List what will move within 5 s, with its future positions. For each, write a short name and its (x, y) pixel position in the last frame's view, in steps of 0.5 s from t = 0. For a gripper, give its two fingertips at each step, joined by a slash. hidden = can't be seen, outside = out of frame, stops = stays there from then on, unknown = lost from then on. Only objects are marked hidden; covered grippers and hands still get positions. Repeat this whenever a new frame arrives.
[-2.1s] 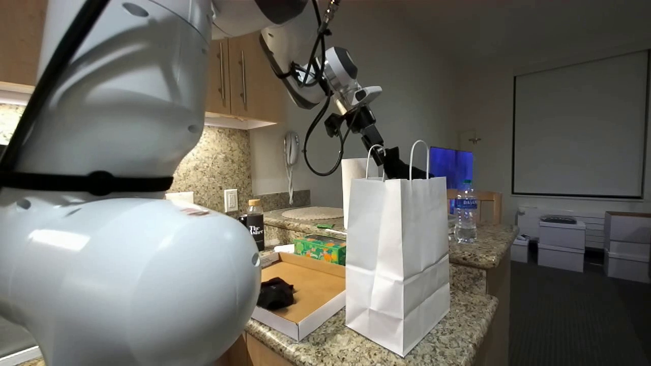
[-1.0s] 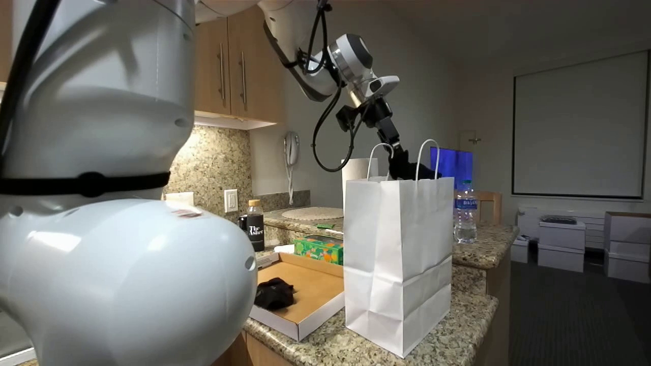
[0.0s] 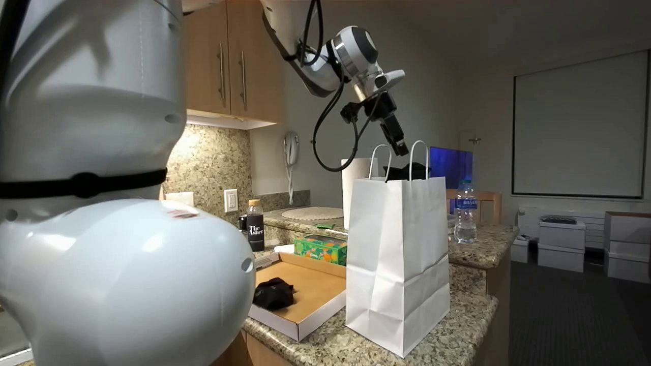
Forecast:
gripper: (405, 154)/(401, 154) (402, 157)/(391, 155) (386, 173)/(372, 172) (385, 178)/(371, 178) (386, 174)/(373, 177) (386, 167)/(373, 172) (391, 169)/(378, 175) (399, 162)/(387, 168) (404, 155)/(392, 161) (412, 157)/(400, 157) (417, 169)/(404, 166)

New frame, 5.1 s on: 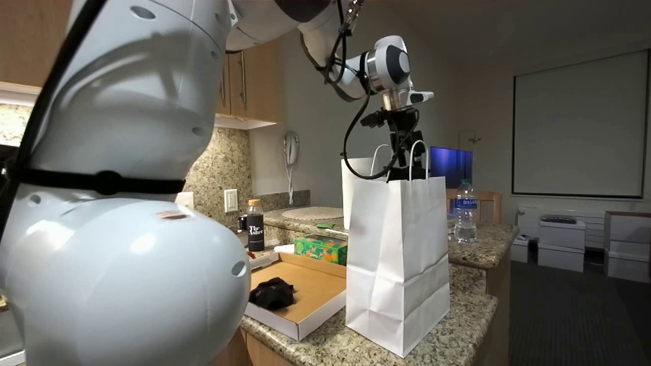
gripper: (418, 170)/(404, 167) (418, 173)/(405, 170) (410, 174)/(393, 173) (404, 164)/(383, 166) (404, 155)/(379, 158) (377, 134)/(351, 143) (340, 140)/(316, 149) (330, 180)/(305, 188) (318, 203)/(293, 209) (313, 214)/(288, 218) (312, 216)/(287, 221)

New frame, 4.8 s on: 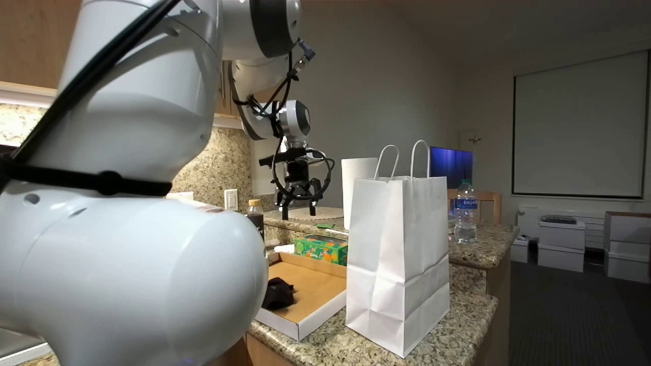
gripper: (312, 215)/(287, 220) (309, 220)/(284, 224) (300, 241)/(276, 240) (298, 251)/(277, 248) (298, 252)/(276, 250) (298, 257)/(276, 254) (297, 269)/(275, 266) (292, 280)/(269, 276) (287, 284)/(265, 279) (285, 291)/(262, 286) (282, 294)/(269, 291)

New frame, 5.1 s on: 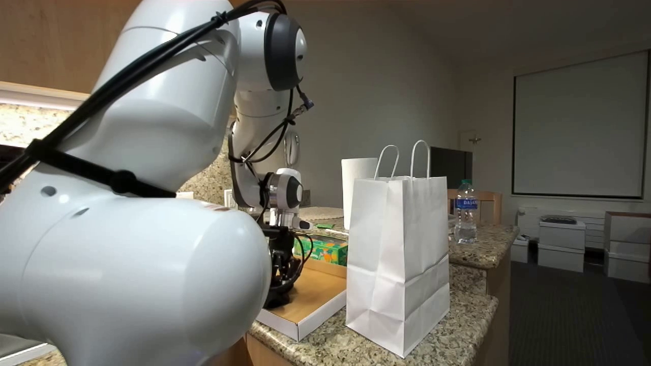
black sock: (272, 294) (276, 293) (278, 287) (281, 275) (289, 258) (298, 240) (308, 218) (309, 213) (315, 201) (336, 141) (376, 102)
gripper: (282, 293)/(272, 291) (285, 290)/(282, 289) (289, 282)/(285, 281) (290, 264)/(287, 264) (296, 246)/(293, 246) (304, 230)/(301, 230) (313, 210)/(310, 210) (316, 203)/(313, 203) (321, 192)/(318, 192) (342, 129)/(339, 130) (382, 88)/(378, 89)

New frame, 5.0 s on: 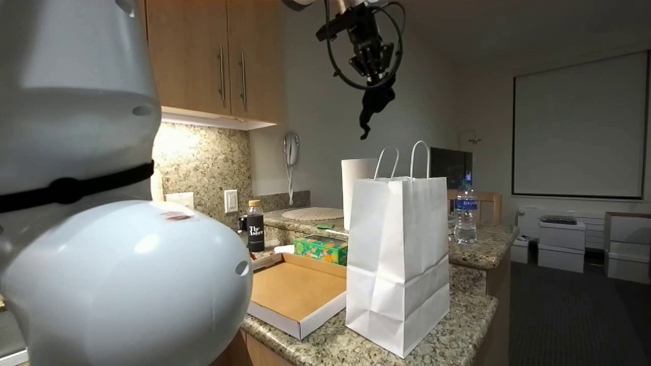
black sock: (376, 102) (414, 90) (427, 102) (413, 132) (407, 145) (406, 163) (405, 177) stops
gripper: (382, 88)/(378, 89) (422, 75)/(418, 76) (436, 88)/(431, 89) (418, 121)/(413, 122) (414, 123)/(406, 126) (420, 106)/(396, 115) (418, 100)/(388, 111) (404, 112)/(378, 114) (403, 143)/(380, 144) (412, 158)/(389, 163) (412, 165)/(390, 174)

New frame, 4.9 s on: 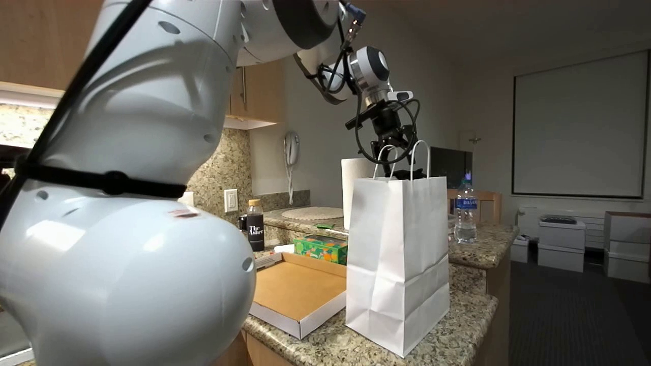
black sock: (405, 177) (405, 177) (405, 177) (406, 175) (407, 166) (407, 154) (409, 146) (413, 138) (414, 132) (413, 141) hidden
gripper: (412, 164)/(390, 172) (411, 168)/(389, 178) (407, 173)/(391, 180) (402, 174)/(398, 175) (401, 167)/(399, 168) (404, 144)/(402, 145) (409, 130)/(407, 131) (413, 123)/(411, 124) (413, 115)/(411, 115) (413, 124)/(411, 125) (409, 131)/(406, 132)

